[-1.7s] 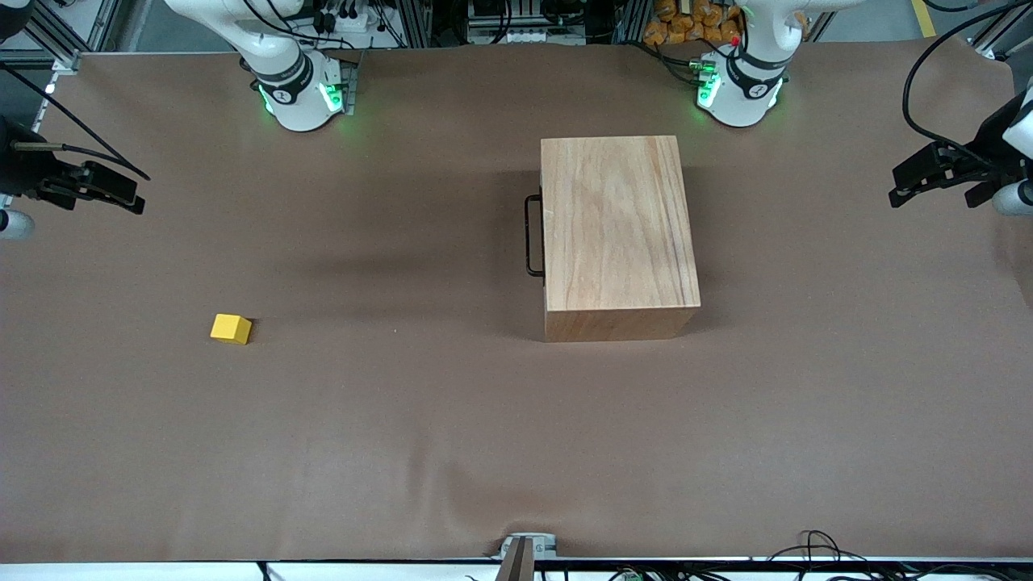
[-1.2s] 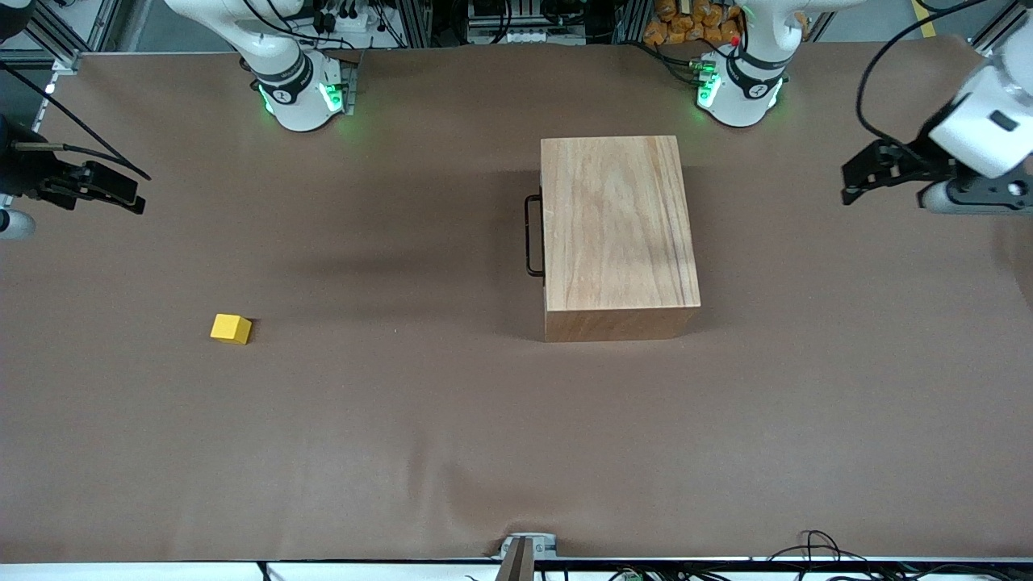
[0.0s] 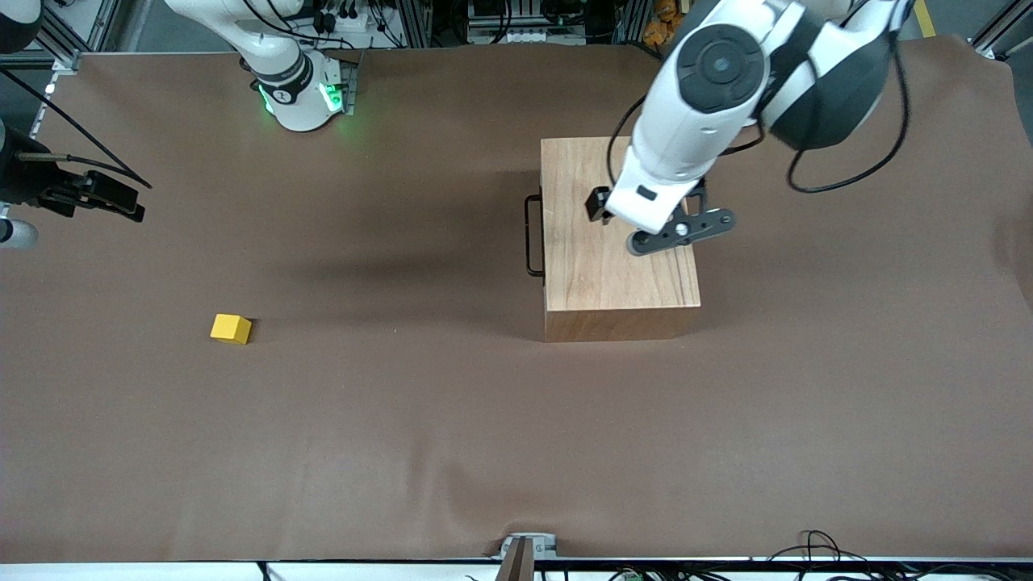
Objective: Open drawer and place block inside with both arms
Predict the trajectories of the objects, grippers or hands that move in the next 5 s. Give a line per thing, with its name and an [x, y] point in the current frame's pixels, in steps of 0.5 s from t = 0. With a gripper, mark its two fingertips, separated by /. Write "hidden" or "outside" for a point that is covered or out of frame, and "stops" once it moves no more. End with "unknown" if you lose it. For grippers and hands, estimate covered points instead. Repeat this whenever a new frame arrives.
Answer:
wooden drawer with black handle: [605, 236] [605, 236] [605, 236] [605, 236] [605, 236] [605, 236] [605, 236] [605, 236] [600, 236] [590, 236] [581, 236]
robot's left gripper: [605, 218]/[662, 203] [538, 224]/[590, 207] [508, 241]/[557, 223] [491, 244]/[538, 227] [485, 249]/[530, 234] [485, 249]/[529, 235] [488, 249]/[532, 240] [486, 245]/[529, 237] [483, 243]/[526, 235] [467, 234]/[510, 229] [460, 232]/[504, 227]
robot's right gripper: [77, 211]/[141, 215] [77, 211]/[141, 215] [77, 212]/[141, 216] [75, 212]/[138, 216] [75, 212]/[139, 217] [77, 218]/[140, 223] [81, 247]/[143, 252] [75, 255]/[135, 262] [76, 258]/[136, 265] [81, 266]/[142, 273] [107, 291]/[167, 296]

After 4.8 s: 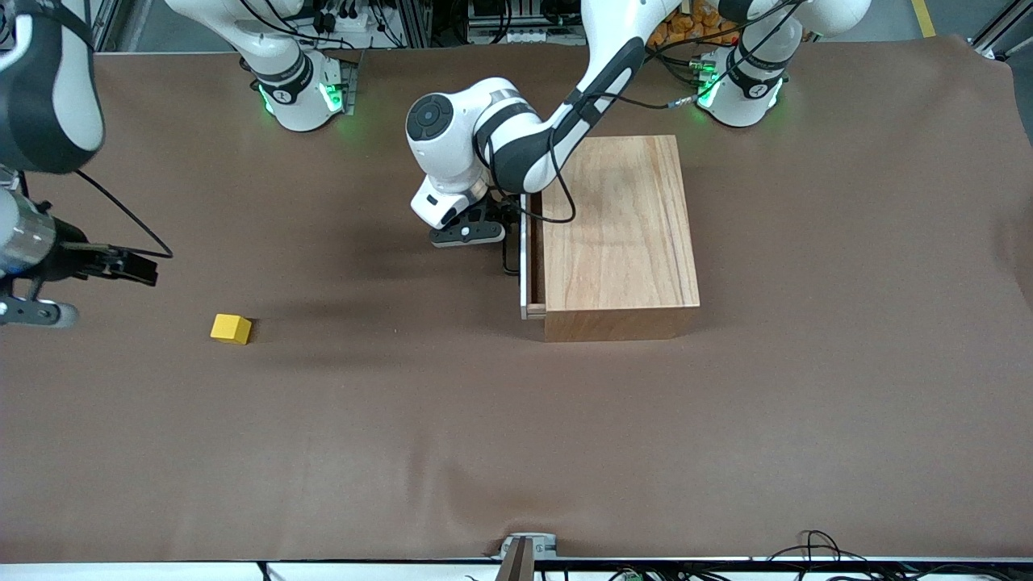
yellow block: [231, 329] [231, 329] [231, 329] [231, 329] [231, 329] [231, 329] [232, 329] [232, 329] [204, 339] [176, 349] [199, 344]
wooden drawer with black handle: [584, 236] [578, 236] [571, 236] [568, 236] [565, 236] stops
robot's left gripper: [463, 232]/[506, 228] [456, 231]/[500, 227] [449, 230]/[493, 227] [444, 229]/[488, 227] [444, 228]/[488, 226] [445, 228]/[489, 226] [445, 228]/[489, 226] [445, 228]/[489, 226] [445, 228]/[489, 226] [445, 217]/[488, 217] [440, 219]/[483, 219]
robot's right gripper: [91, 275]/[153, 280] [102, 301]/[159, 307] [139, 330]/[189, 337] [161, 339]/[207, 347] [198, 348]/[240, 351] [216, 335]/[256, 337] [222, 331]/[250, 331] [224, 332]/[248, 332] [197, 336]/[224, 336] [154, 353]/[183, 350] [167, 359]/[197, 354]

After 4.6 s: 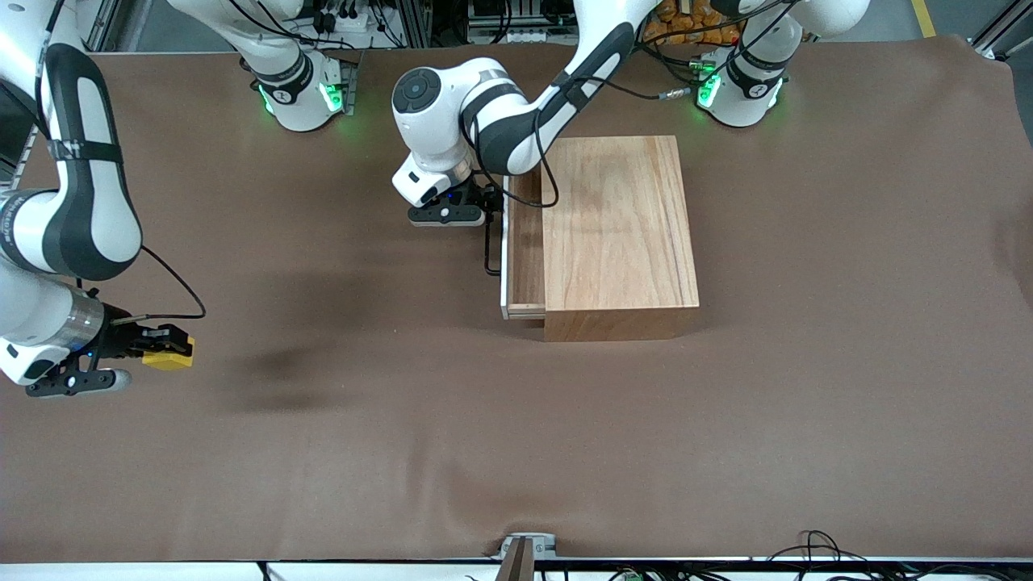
yellow block: [170, 352] [209, 342] [248, 332] [278, 314] [306, 298] [348, 269] [398, 240] [445, 222] [484, 224] [514, 229] [512, 227]
wooden drawer with black handle: [565, 236] [558, 236] [549, 236] [531, 236] stops
robot's left gripper: [445, 217]/[488, 216] [436, 220]/[480, 220] [425, 220]/[468, 223] [399, 203]/[444, 210] [387, 175]/[435, 183] [442, 172]/[497, 175] [532, 216]/[594, 214] [648, 236]/[716, 238] [790, 222]/[865, 227] [814, 183]/[886, 187] [880, 180]/[951, 178]
robot's right gripper: [159, 355]/[188, 351] [177, 358]/[207, 353] [242, 330]/[272, 331] [275, 306]/[300, 317] [295, 293]/[316, 312] [338, 268]/[360, 288] [377, 229]/[401, 248] [432, 213]/[451, 236] [486, 212]/[499, 237] [512, 213]/[520, 238] [508, 207]/[521, 249]

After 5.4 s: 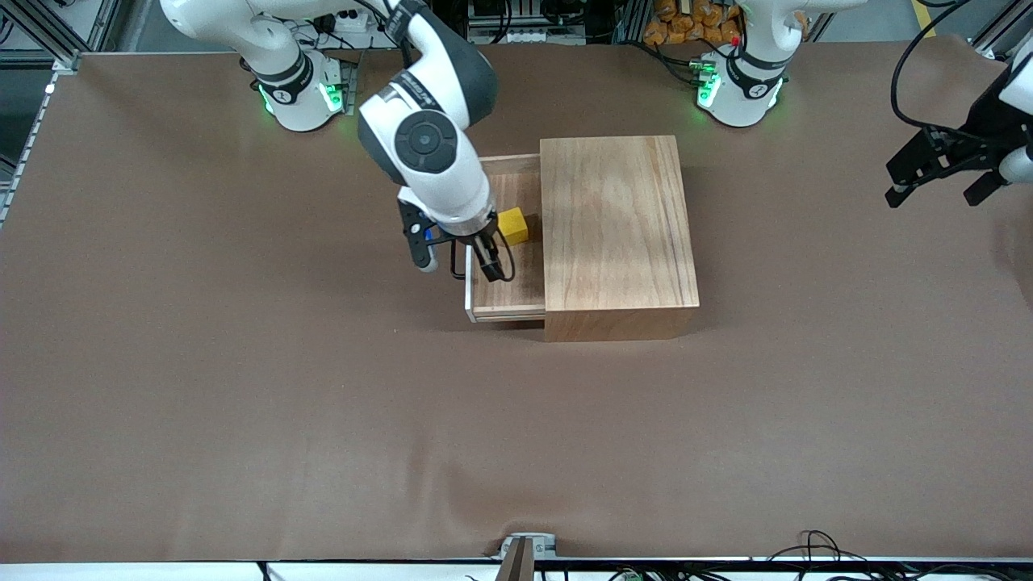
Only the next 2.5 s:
robot's left gripper: [893, 203]/[966, 200] [897, 231]/[971, 228] stops
robot's right gripper: [481, 224]/[496, 269] [387, 238]/[425, 271] [280, 265]/[328, 282] [149, 237]/[205, 248] [32, 185]/[91, 192] [56, 177]/[117, 185]

